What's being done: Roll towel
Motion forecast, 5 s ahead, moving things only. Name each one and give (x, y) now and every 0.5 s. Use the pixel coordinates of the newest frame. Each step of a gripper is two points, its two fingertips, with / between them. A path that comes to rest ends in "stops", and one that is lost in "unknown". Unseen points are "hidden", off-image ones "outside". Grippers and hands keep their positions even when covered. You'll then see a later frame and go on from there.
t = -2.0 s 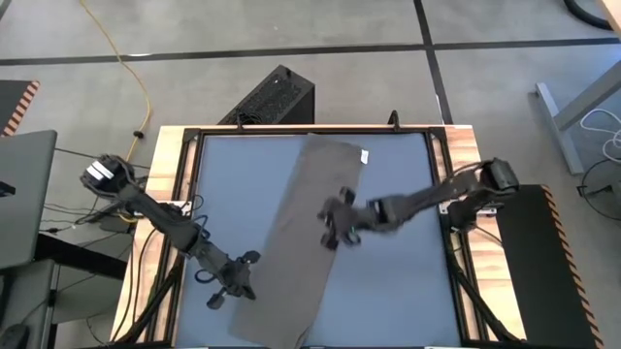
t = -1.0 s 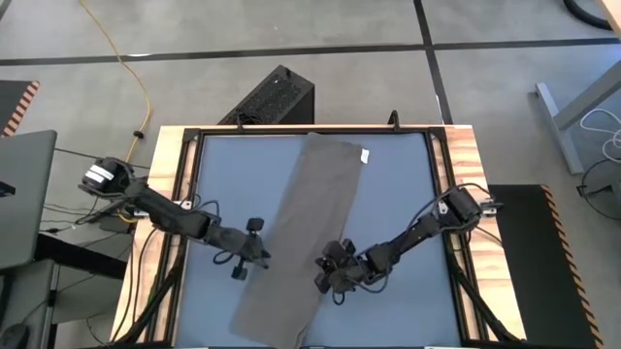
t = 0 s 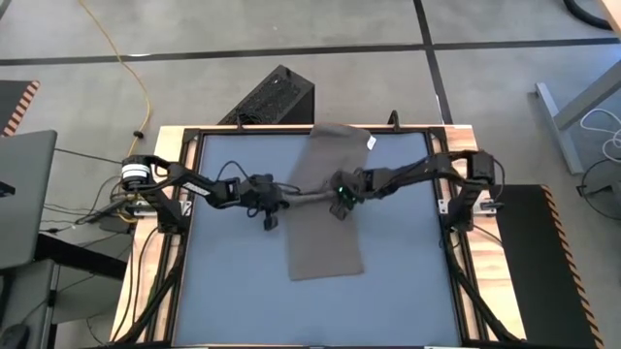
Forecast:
robot's left gripper: (286, 207)/(286, 207) (292, 201)/(292, 201) (296, 246)/(296, 246) (305, 267)/(304, 270) (303, 275)/(300, 281) (300, 285)/(297, 291) (294, 283)/(291, 289) (286, 280)/(281, 289) (291, 286)/(285, 296) (289, 285)/(285, 292) (282, 299)/(281, 300)
robot's right gripper: (345, 194)/(346, 193) (349, 192)/(350, 191) (348, 223)/(348, 222) (350, 265)/(350, 264) (346, 269)/(347, 268) (341, 281)/(341, 280) (341, 286)/(341, 285) (348, 295)/(347, 286) (356, 298)/(354, 285) (358, 296)/(357, 286) (360, 298)/(360, 296)

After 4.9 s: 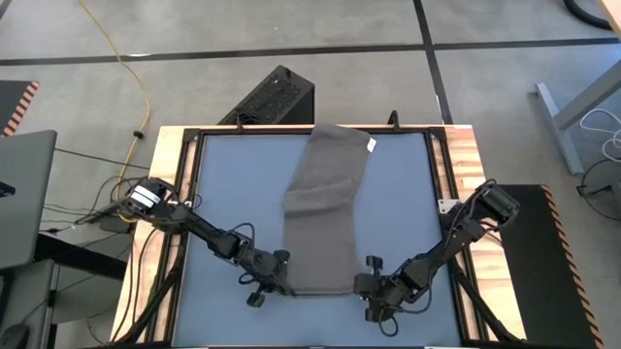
robot's left gripper: (284, 295)/(283, 295) (273, 311)/(273, 311) (265, 315)/(264, 317) (275, 311)/(272, 314) (277, 303)/(271, 309) (281, 306)/(275, 311) (281, 311)/(277, 314) (276, 311)/(276, 311) (266, 305)/(266, 305) (271, 316)/(270, 316) (276, 308)/(271, 315)
robot's right gripper: (359, 295)/(359, 294) (355, 306)/(355, 305) (350, 308)/(350, 306) (349, 307)/(350, 306) stops

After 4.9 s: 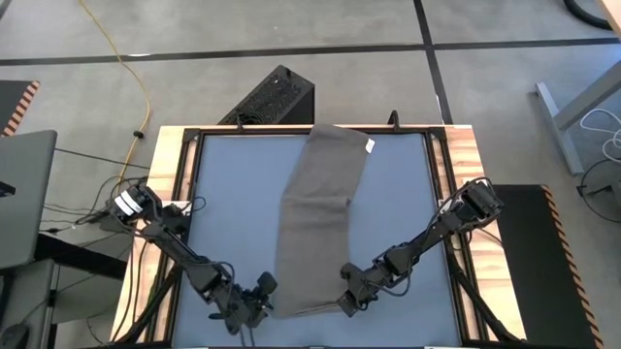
robot's left gripper: (274, 311)/(270, 316) (284, 310)/(278, 317) (282, 312)/(281, 313) (273, 303)/(273, 303) (273, 301)/(273, 301) stops
robot's right gripper: (344, 309)/(345, 308) (344, 309)/(345, 308) (344, 310)/(346, 309) (344, 306)/(345, 305) (343, 305)/(345, 303) (345, 311)/(349, 307) (351, 329)/(351, 322) (346, 321)/(346, 313) (344, 321)/(344, 310) stops

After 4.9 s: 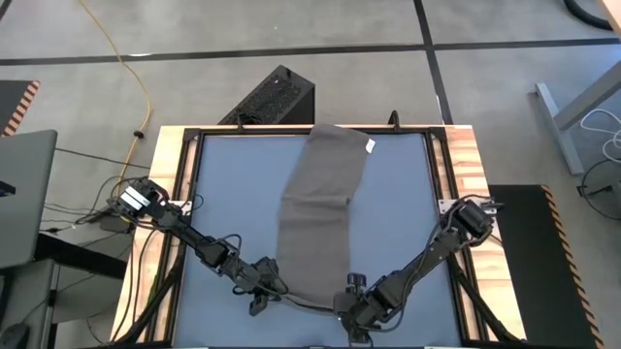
robot's left gripper: (276, 298)/(276, 298) (276, 299)/(276, 299) (273, 304)/(273, 304) (268, 318)/(268, 318) (267, 314)/(267, 317) (268, 312)/(266, 317) (274, 308)/(270, 312) (282, 313)/(277, 317) (275, 316)/(275, 317) (277, 308)/(277, 308) (275, 311)/(275, 311)

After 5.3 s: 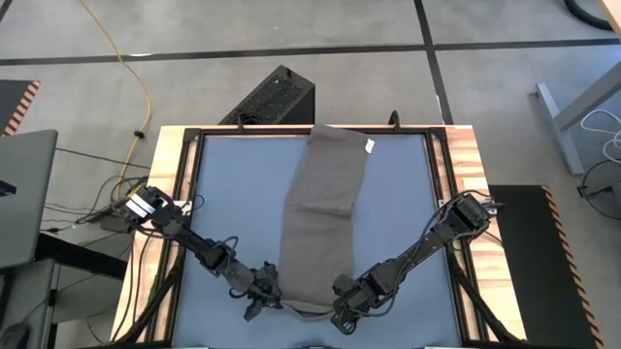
robot's right gripper: (346, 318)/(349, 315) (345, 317)/(348, 313) (359, 319)/(361, 315) (346, 338)/(345, 332) (348, 333)/(348, 332) (345, 319)/(345, 319) (344, 318)/(344, 317) (348, 327)/(346, 311) (349, 324)/(347, 309) (351, 313)/(351, 312) (347, 313)/(347, 312)

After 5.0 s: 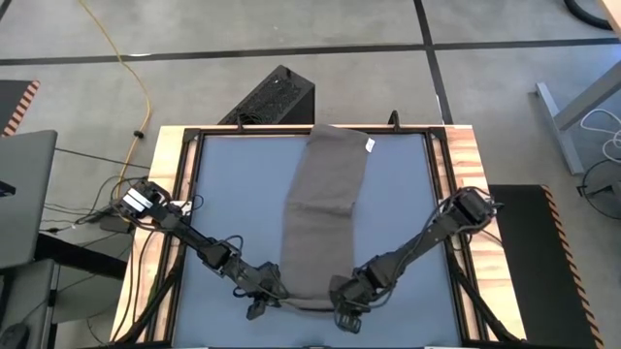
robot's left gripper: (276, 307)/(276, 307) (273, 304)/(273, 304) (275, 300)/(275, 300) (267, 294)/(267, 294) (265, 290)/(264, 297) (275, 301)/(273, 306) (286, 306)/(286, 306) (287, 296)/(287, 296) (286, 295)/(286, 295) stops
robot's right gripper: (347, 313)/(347, 312) (347, 299)/(348, 299) (348, 298)/(349, 298) (345, 299)/(346, 298) (346, 300)/(347, 299) (346, 299)/(346, 299) (346, 299)/(346, 299) (346, 300)/(346, 299) (344, 300)/(346, 297) (348, 300)/(352, 296) (357, 302)/(364, 292)

